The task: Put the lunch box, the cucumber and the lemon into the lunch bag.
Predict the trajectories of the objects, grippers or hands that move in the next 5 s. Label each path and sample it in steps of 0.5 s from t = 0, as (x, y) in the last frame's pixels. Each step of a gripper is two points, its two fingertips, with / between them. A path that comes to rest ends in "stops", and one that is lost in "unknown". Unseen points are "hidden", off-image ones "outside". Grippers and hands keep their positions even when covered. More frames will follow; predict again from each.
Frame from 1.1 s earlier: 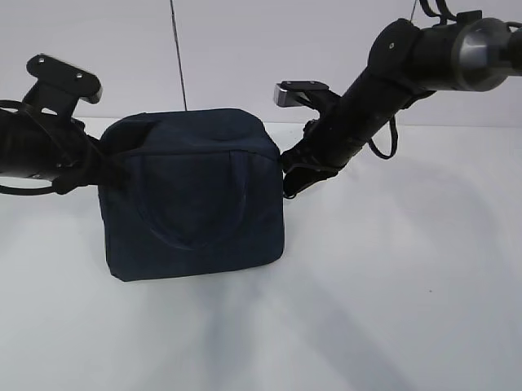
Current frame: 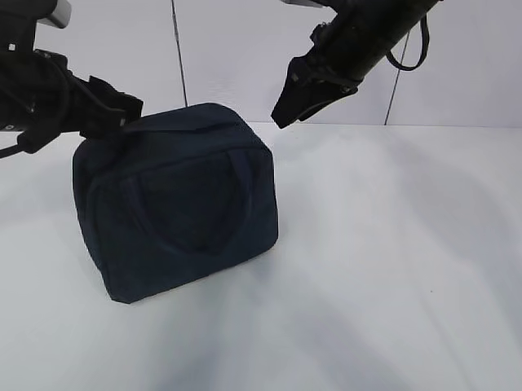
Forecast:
robot's left gripper: (125, 101)/(149, 108) (100, 98)/(123, 100) (5, 62)/(31, 67) outside outside outside outside outside stops
robot's right gripper: (282, 120)/(299, 114) (307, 102)/(324, 91) (376, 24)/(401, 10) outside (460, 80)/(495, 69) outside outside outside outside outside outside

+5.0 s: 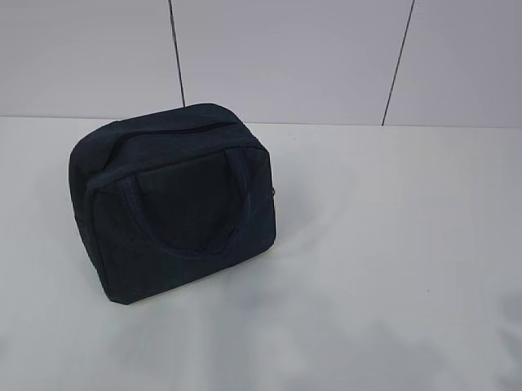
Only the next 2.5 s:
dark blue lunch bag: (174, 201) (174, 201) (164, 203) (156, 204) (162, 203) (162, 203)

